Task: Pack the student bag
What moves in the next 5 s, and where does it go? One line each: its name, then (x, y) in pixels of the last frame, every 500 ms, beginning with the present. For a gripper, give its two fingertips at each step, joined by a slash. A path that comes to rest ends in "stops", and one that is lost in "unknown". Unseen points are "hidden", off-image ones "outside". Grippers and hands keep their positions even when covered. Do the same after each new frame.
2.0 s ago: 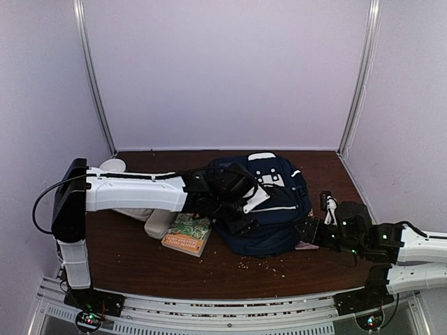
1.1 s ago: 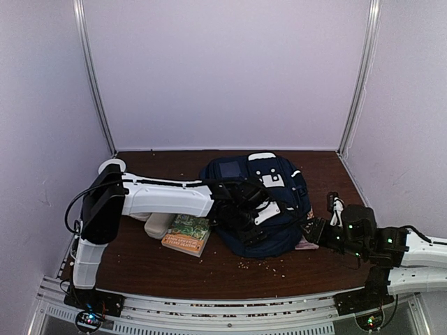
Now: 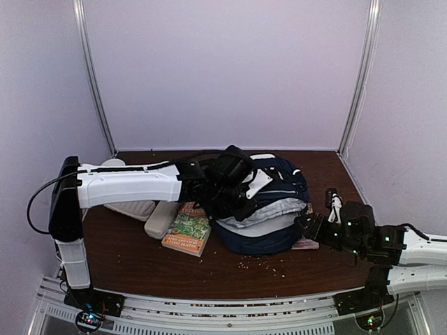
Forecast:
navy blue backpack: (257, 202) (256, 204) (255, 205) (256, 206) (256, 206) (256, 206) (256, 206) (252, 202) (240, 192) (240, 197) (240, 198)
left gripper: (242, 219)/(239, 221) (245, 201)/(238, 205) (250, 196)/(238, 202) (263, 212)/(250, 219) (273, 225)/(261, 232) (274, 227)/(261, 234) (275, 229)/(263, 233) (257, 217)/(253, 219) (234, 184)/(230, 185) (233, 199)/(230, 200) (234, 205)/(230, 207)
right gripper: (295, 219)/(297, 223) (293, 200)/(295, 205) (290, 193)/(293, 199) (299, 205)/(302, 214) (309, 212)/(314, 224) (318, 203)/(325, 220) (316, 203)/(323, 220) (310, 210)/(316, 223) (310, 220)/(314, 230) (308, 233)/(312, 240) (310, 239)/(313, 245)

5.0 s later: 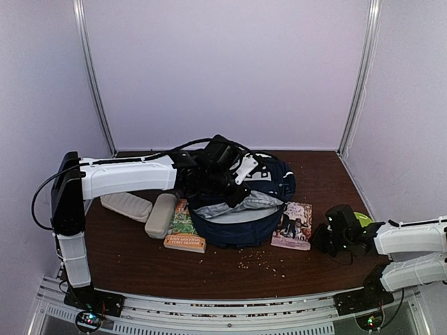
pink paperback book: (293, 225) (299, 213) (300, 199) (299, 231) (300, 258) (300, 258) (295, 258) (287, 258) stops
left gripper: (234, 206)/(230, 207) (235, 201)/(232, 202) (241, 196)/(237, 197) (252, 186)/(248, 187) (256, 186)/(252, 187) (246, 212)/(243, 214) (242, 216)/(239, 217) (241, 218)/(237, 220) (255, 226)/(246, 233) (276, 261)/(267, 269) (290, 256)/(282, 269)
right gripper: (310, 239)/(313, 245) (319, 218)/(321, 222) (314, 201)/(316, 205) (310, 205)/(311, 209) (312, 216)/(315, 222) (314, 245)/(323, 256) (314, 248)/(321, 258) (316, 250)/(319, 258) (311, 246)/(318, 255) (306, 250)/(315, 258) (302, 248)/(310, 258)

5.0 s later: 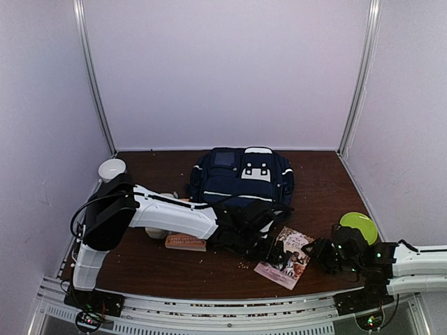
pink paperback book: (287, 258) (292, 259) (296, 251) (296, 232) (282, 228) (266, 207) (254, 190) (255, 189) (267, 189) (296, 191) (308, 200)
left gripper: (291, 256)/(283, 269) (279, 259)/(275, 263) (275, 245)/(270, 250) (268, 212)/(262, 220) (268, 209)/(265, 213) (252, 188)/(250, 191) (239, 171)/(237, 175) (239, 170)/(237, 174) (235, 175)/(231, 181) (239, 202)/(228, 208) (253, 224)/(238, 229)
right gripper: (302, 248)/(309, 258) (299, 248)/(305, 256) (301, 238)/(304, 244) (300, 216)/(302, 221) (285, 211)/(288, 216) (284, 210)/(288, 216) (282, 210)/(286, 216) (277, 213)/(279, 217) (287, 211)/(289, 215) (308, 211)/(309, 215) (317, 218)/(318, 222)

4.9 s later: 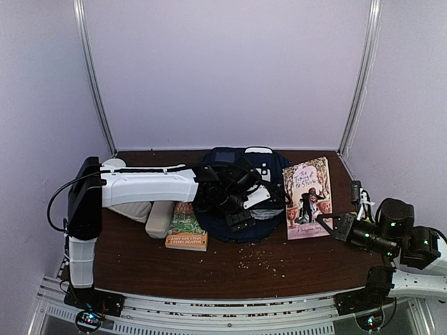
navy blue backpack: (242, 193) (242, 193) (242, 193) (240, 185) (245, 189) (252, 195) (258, 201) (262, 203) (261, 202) (256, 199) (252, 198)
pink paperback book: (308, 199) (309, 202) (305, 204) (294, 209) (292, 212) (293, 215) (291, 216) (278, 212) (273, 209) (264, 205) (260, 205)
left gripper: (251, 227)/(237, 232) (256, 216)/(240, 221) (246, 219)/(238, 222) (241, 191)/(236, 193) (251, 189)/(248, 191) (266, 195)/(263, 196) (278, 200)/(275, 201) (277, 199)/(273, 201) (276, 197)/(273, 198) (273, 195)/(270, 197) (280, 186)/(272, 191)
right gripper: (316, 218)/(318, 221) (317, 221)/(318, 224) (313, 222)/(314, 225) (305, 225)/(307, 229) (303, 228)/(304, 231) (301, 231)/(303, 234) (297, 231)/(299, 234) (281, 220)/(283, 223) (277, 217)/(278, 220) (268, 214)/(269, 217) (266, 214)/(267, 216)

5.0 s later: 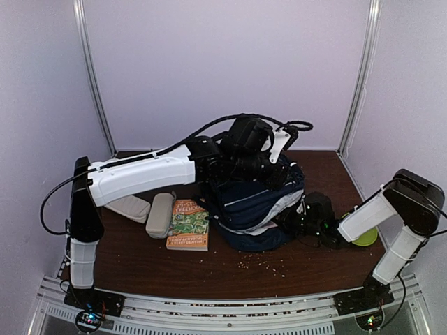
pink paperback book: (260, 205) (260, 205) (260, 205) (257, 202) (254, 199) hidden hidden hidden hidden hidden (249, 186)
left gripper: (281, 185)/(272, 191) (275, 201)/(262, 209) (256, 218)/(246, 222) (246, 207)/(239, 210) (237, 196)/(232, 198) (243, 190)/(239, 192) (255, 187)/(252, 189) (267, 183)/(264, 187) (270, 179)/(267, 182) (270, 172)/(267, 176) (272, 170)/(269, 174)
right gripper: (265, 214)/(267, 216) (265, 213)/(267, 216) (265, 213)/(267, 216) (264, 209)/(265, 212) (262, 205)/(263, 208) (259, 201)/(261, 204) (257, 196)/(258, 199) (254, 191)/(256, 195) (255, 190)/(257, 197) (259, 192)/(263, 203) (273, 190)/(281, 205)

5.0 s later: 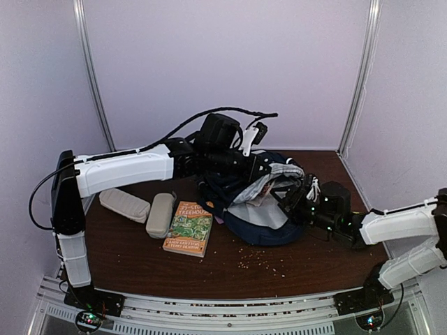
orange and green paperback book: (189, 229) (189, 229) (189, 229) (189, 229) (189, 229) (191, 229) (196, 231) (198, 231) (197, 225) (194, 212) (213, 201)
left gripper: (271, 169)/(268, 172) (288, 190)/(281, 197) (233, 200)/(226, 210) (198, 218)/(193, 228) (191, 227)/(186, 236) (187, 234)/(182, 242) (187, 237)/(182, 244) (187, 238)/(183, 244) (176, 225)/(170, 233) (155, 200)/(147, 212) (174, 194)/(168, 200)
right gripper: (271, 190)/(279, 204) (310, 195)/(315, 211) (297, 213)/(302, 227) (265, 226)/(270, 238) (227, 231)/(233, 240) (203, 235)/(209, 243) (203, 239)/(209, 246) (205, 240)/(209, 246) (207, 233)/(210, 238) (209, 221)/(211, 226) (234, 217)/(236, 221)

